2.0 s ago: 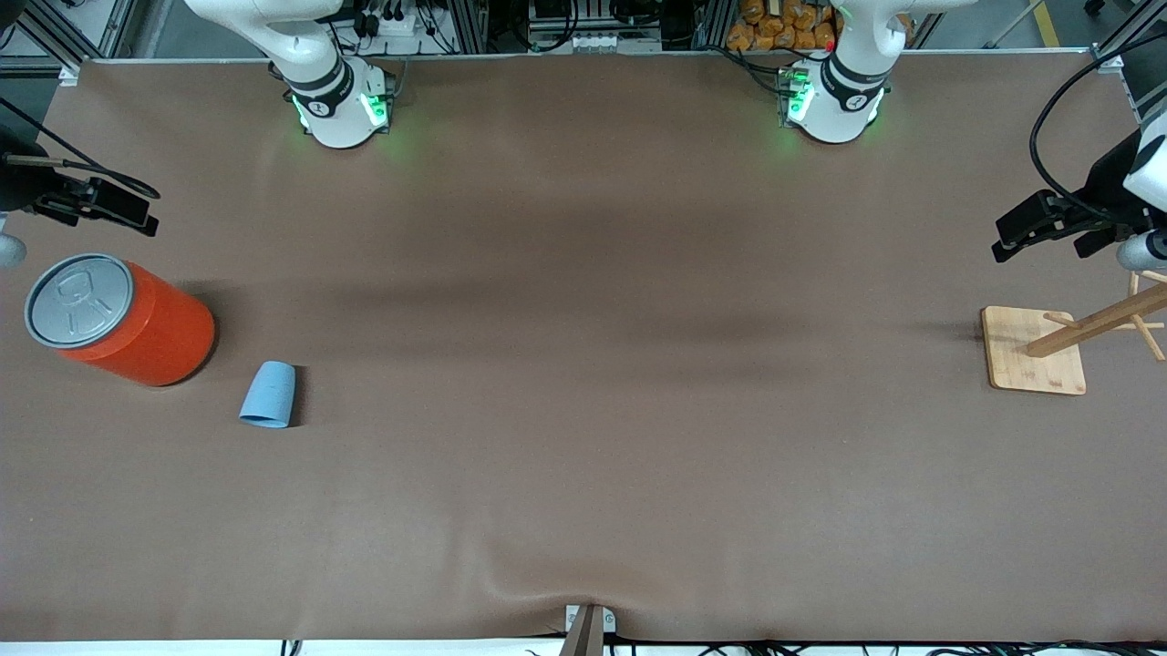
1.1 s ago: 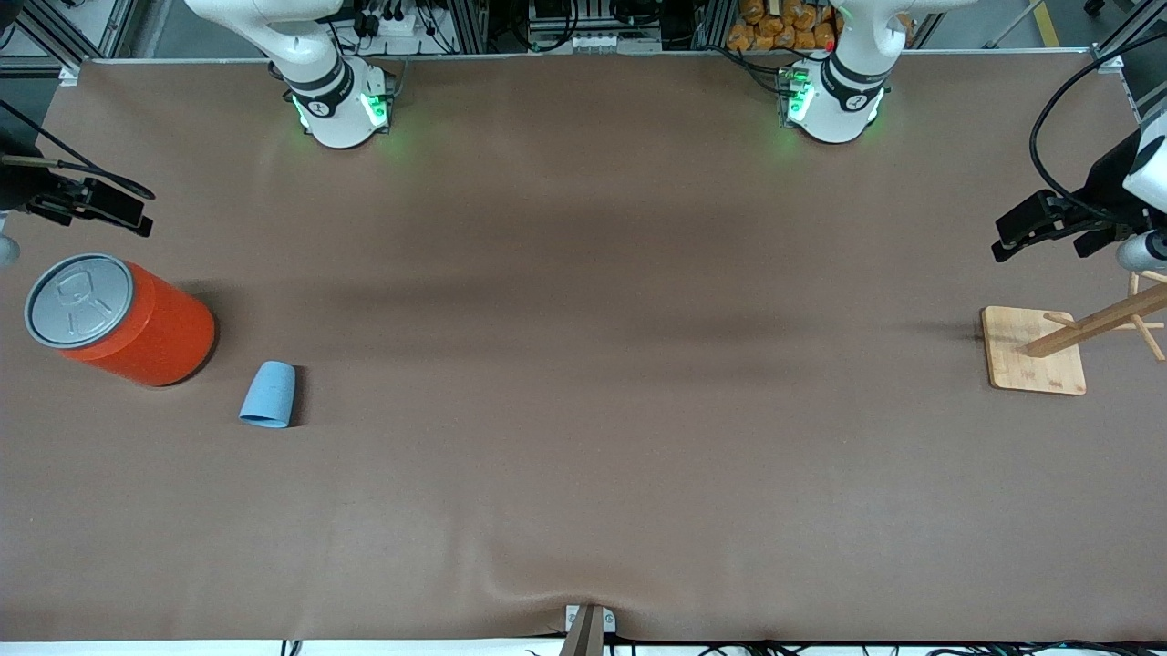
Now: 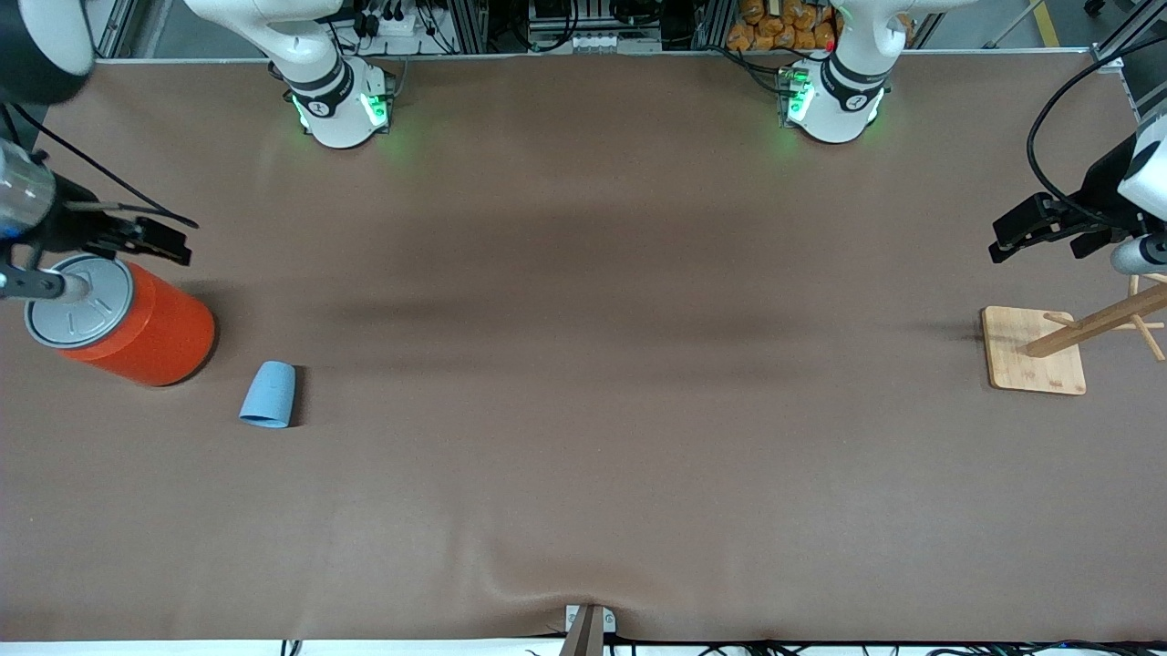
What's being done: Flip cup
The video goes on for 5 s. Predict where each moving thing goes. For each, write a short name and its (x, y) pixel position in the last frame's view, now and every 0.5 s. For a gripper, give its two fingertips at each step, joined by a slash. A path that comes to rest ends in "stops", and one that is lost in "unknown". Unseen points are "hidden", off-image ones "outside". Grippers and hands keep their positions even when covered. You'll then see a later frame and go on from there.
robot's right gripper: (118, 254)/(187, 258) (182, 317)/(241, 318) (217, 366)/(270, 368) (228, 394)/(277, 393) (236, 400)/(274, 396) (233, 402)/(268, 396) (237, 402)/(270, 392) (241, 402)/(274, 391) (235, 403)/(268, 393) stops

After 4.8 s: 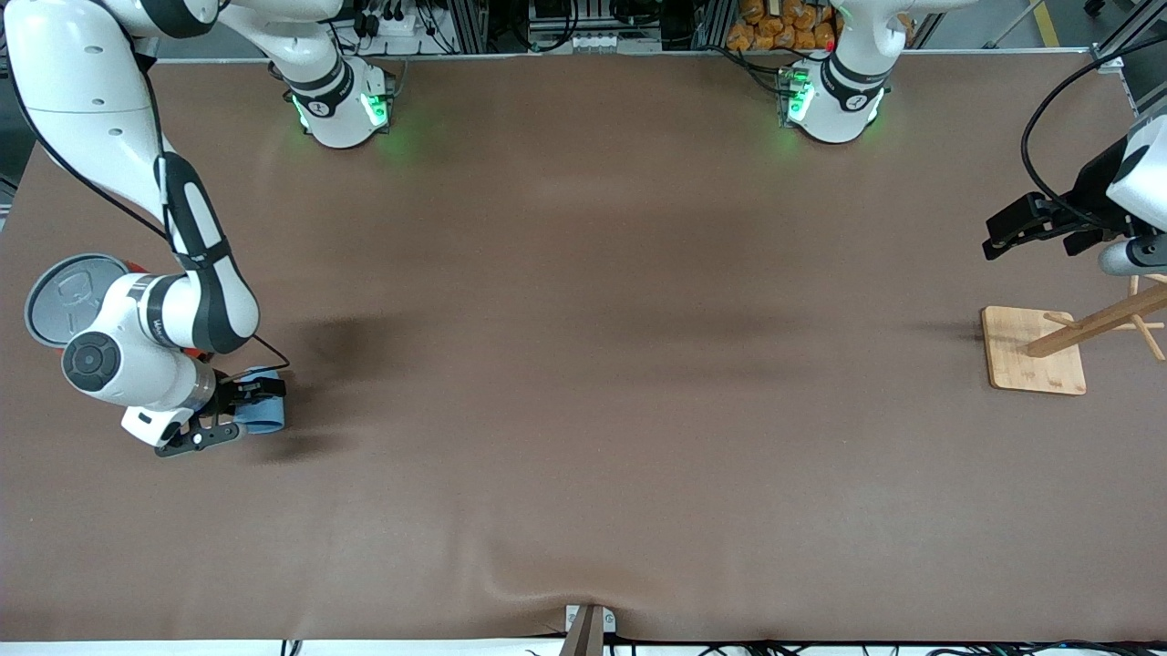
light blue cup: (261, 401) (261, 401) (266, 401) (270, 399) (273, 399) (283, 392) (291, 388) (300, 383) (345, 366) (435, 356) (490, 360)
robot's right gripper: (236, 410)/(268, 401) (237, 409)/(269, 401) (243, 409)/(280, 398) (247, 408)/(286, 397) (252, 405)/(295, 393) (260, 398)/(302, 386) (272, 392)/(308, 380) (280, 386)/(316, 372) (329, 373)/(361, 343) (406, 375)/(422, 333) (530, 359)/(531, 320)

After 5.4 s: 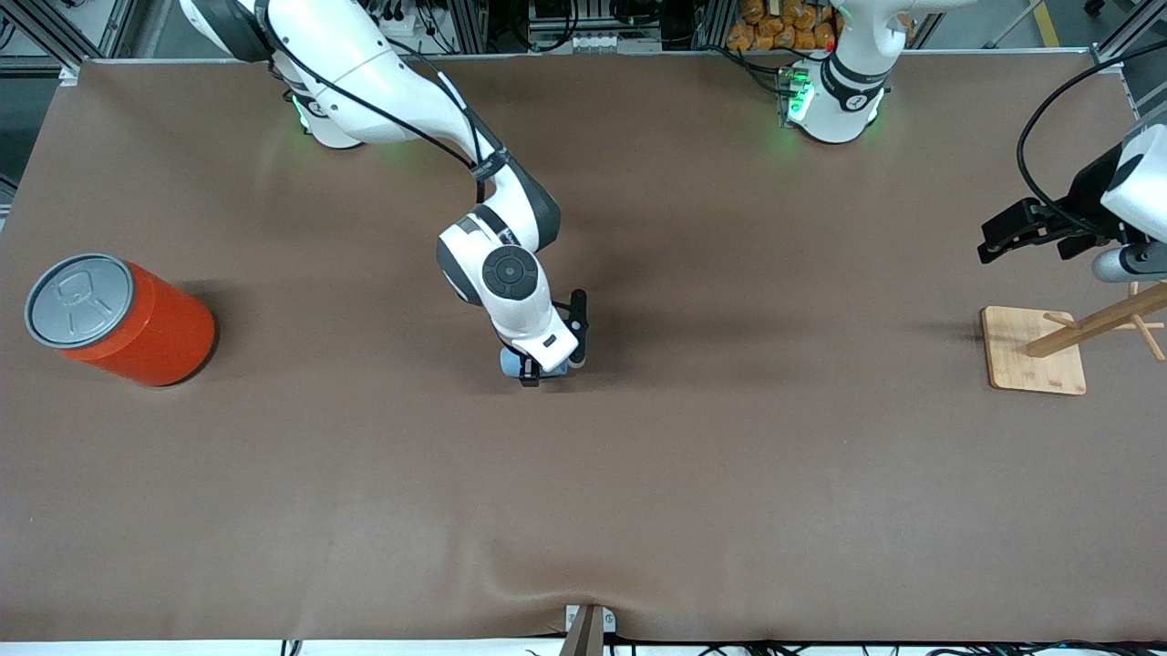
light blue cup: (534, 364) (536, 369) (535, 377) (532, 387) stops
robot's left gripper: (986, 255)/(1058, 250) (986, 255)/(1058, 250) (979, 254)/(1050, 250) (900, 274)/(953, 278) (809, 341)/(853, 346) (719, 384)/(756, 389) (647, 381)/(674, 386) (594, 381)/(617, 386) (569, 391)/(593, 395) (555, 395)/(580, 399) (545, 390)/(571, 394)
robot's right gripper: (534, 375)/(536, 338) (537, 384)/(543, 337) (503, 378)/(525, 328) (347, 391)/(393, 344) (216, 348)/(277, 308) (95, 278)/(170, 259) (60, 230)/(135, 226) (53, 212)/(125, 213) stops

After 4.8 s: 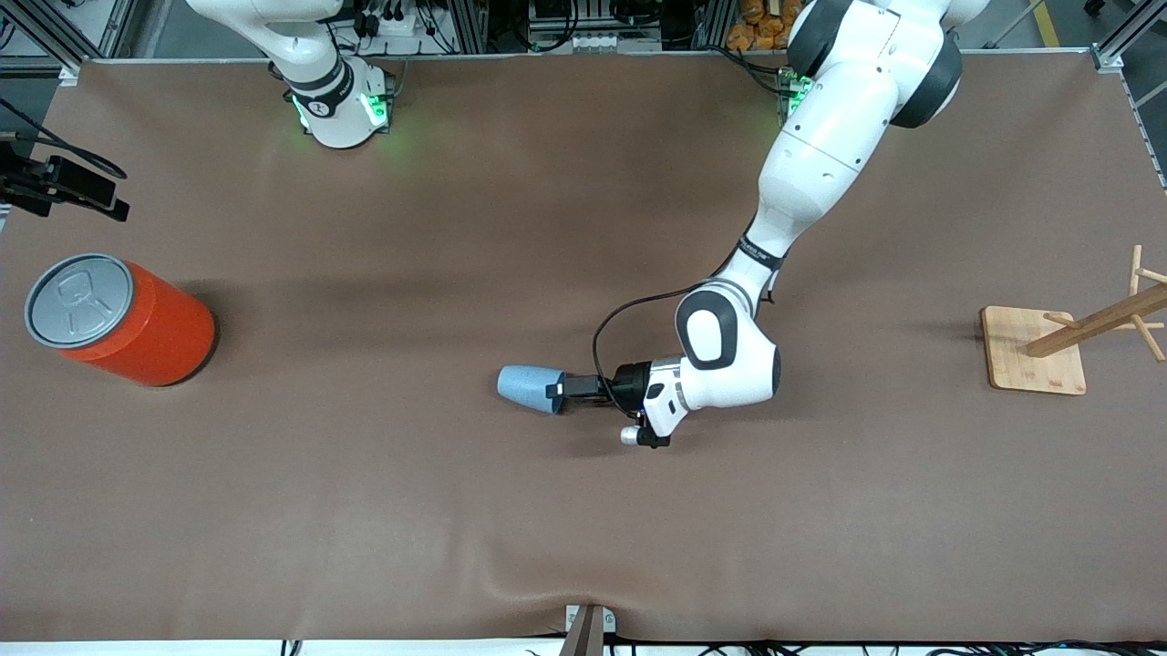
light blue cup: (532, 388) (532, 388) (532, 388) (534, 390) (530, 397) (563, 404) (662, 405) (758, 376) (841, 377) (841, 371) (842, 365)
robot's left gripper: (549, 392)/(575, 396) (533, 384)/(560, 388) (528, 382)/(547, 388) (533, 387)/(535, 388) (531, 397)/(533, 398) (560, 406)/(562, 406) (656, 403)/(660, 404) (747, 367)/(751, 368) (821, 372)/(825, 372) (822, 361)/(826, 362) (828, 361)/(832, 361)

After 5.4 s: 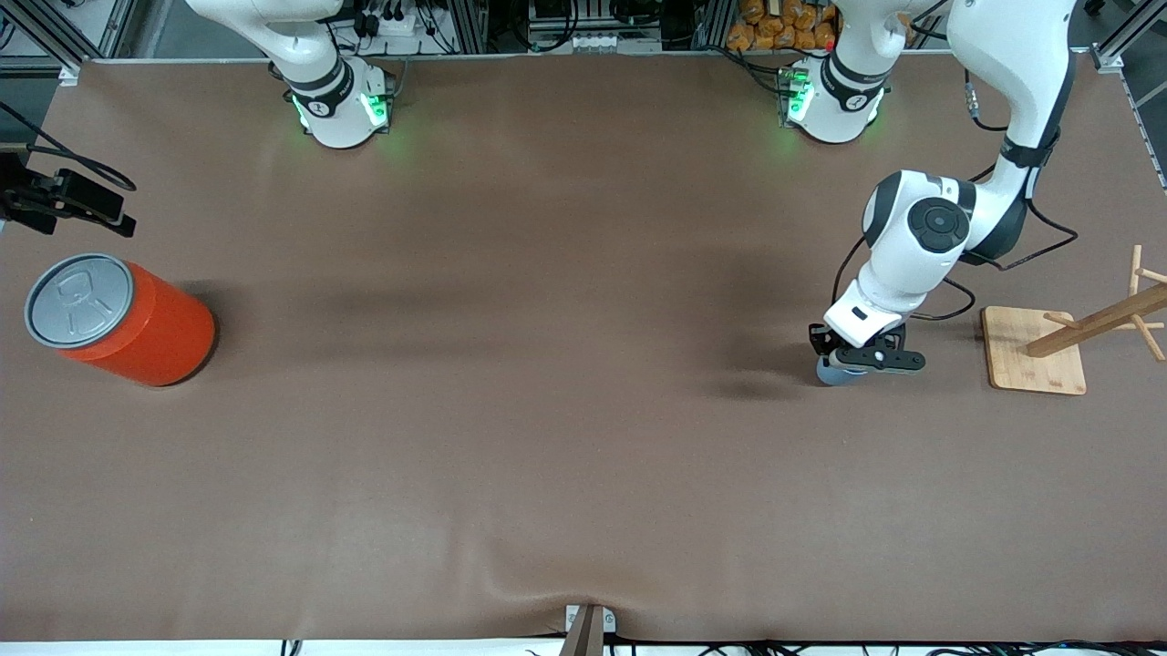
robot's left gripper: (828, 360)/(839, 361) (822, 358)/(871, 360) (862, 349)/(927, 348) (885, 353)/(952, 350) (948, 304)/(1023, 303) (1010, 234)/(1092, 233) (1063, 230)/(1149, 230) (1049, 212)/(1133, 210) (1037, 213)/(1121, 211) (1037, 214)/(1120, 209) (1018, 210)/(1095, 207)

